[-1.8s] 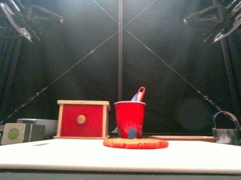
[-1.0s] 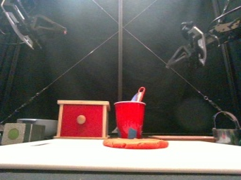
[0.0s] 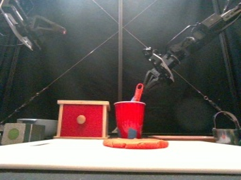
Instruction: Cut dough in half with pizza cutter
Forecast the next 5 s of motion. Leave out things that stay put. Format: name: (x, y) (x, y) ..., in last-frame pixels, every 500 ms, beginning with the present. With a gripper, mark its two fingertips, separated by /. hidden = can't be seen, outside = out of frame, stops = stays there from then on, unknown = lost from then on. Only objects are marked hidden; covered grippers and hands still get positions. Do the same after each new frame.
blue-handled pizza cutter with red wheel: (130, 115) (130, 114) (130, 114) (130, 114) (130, 115) (130, 115) (130, 115) (130, 114) (130, 114) (130, 113) (130, 104)
left gripper: (65, 31)/(64, 33) (64, 34)/(63, 36) (63, 37)/(62, 39) (62, 41)/(61, 44) (61, 47)/(60, 50) (60, 52)/(59, 54) (60, 55)/(59, 57) (59, 58)/(58, 61) (59, 60)/(58, 62) stops
right gripper: (143, 88)/(145, 90) (139, 90)/(141, 92) (135, 92)/(138, 95) (135, 88)/(138, 91) (137, 83)/(142, 86) (135, 90)/(143, 94) (135, 93)/(141, 99) (133, 98)/(137, 99) (133, 98)/(135, 99) (133, 97)/(135, 98) (134, 88)/(136, 88)

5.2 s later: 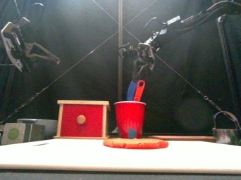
blue-handled pizza cutter with red wheel: (130, 99) (133, 79) (140, 64) (142, 60) (136, 80) (124, 82) (121, 81) (121, 82) (120, 85) (115, 89) (110, 98)
red plastic utensil: (135, 106) (135, 105) (136, 101) (139, 107) stops
left gripper: (59, 61)/(58, 63) (59, 61)/(58, 64) (62, 57)/(61, 59) (63, 54)/(62, 56) (64, 52)/(63, 54) (84, 54)/(83, 57) (107, 59)/(109, 71) (119, 73)/(118, 79) (120, 81)/(118, 82) (115, 84)/(113, 84) (110, 92)/(109, 91)
right gripper: (135, 81)/(137, 81) (142, 60)/(145, 61) (157, 45)/(159, 47) (164, 41)/(165, 43) (160, 58)/(163, 60) (148, 59)/(151, 61) (146, 58)/(148, 60) (146, 59)/(148, 61) (147, 64)/(149, 65) (149, 75)/(150, 75) (150, 91)/(150, 89)

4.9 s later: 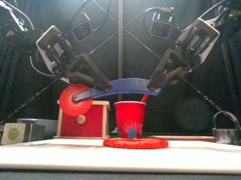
blue-handled pizza cutter with red wheel: (110, 94) (110, 116) (110, 118) (120, 122) (133, 122) (154, 124) (173, 123) (190, 122) (208, 119) (212, 112) (200, 94)
left gripper: (110, 89)/(108, 88) (110, 110)/(109, 109) (110, 113)/(109, 111) (121, 117)/(120, 115) (135, 118)/(133, 116) (155, 120)/(152, 118) (174, 119)/(171, 117) (194, 117)/(190, 116) (214, 116)/(209, 114) (215, 110)/(211, 109) (205, 90)/(202, 91)
right gripper: (150, 88)/(150, 86) (152, 104)/(151, 101) (153, 109)/(152, 106) (168, 118)/(165, 115) (181, 119)/(177, 115) (203, 124)/(195, 119) (221, 121)/(212, 117) (233, 118)/(229, 114) (240, 116)/(240, 112) (240, 89)/(235, 88) (231, 72)/(223, 71)

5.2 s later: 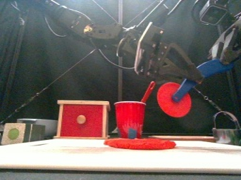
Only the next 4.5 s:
blue-handled pizza cutter with red wheel: (194, 85) (195, 76) (206, 88) (210, 107) (208, 122) (207, 141) stops
left gripper: (201, 80)/(198, 81) (186, 40)/(181, 51) (151, 43)/(149, 55) (125, 58)/(126, 67) (116, 60)/(118, 69) (112, 59)/(114, 68) (103, 53)/(105, 62) (93, 52)/(95, 62) (94, 56)/(96, 65) (95, 59)/(96, 68)
right gripper: (224, 62)/(216, 62) (225, 56)/(218, 56) (228, 66)/(229, 68) (228, 84)/(235, 87) (225, 84)/(239, 94) (214, 83)/(239, 103) (190, 56)/(192, 74) (188, 63)/(187, 76) stops

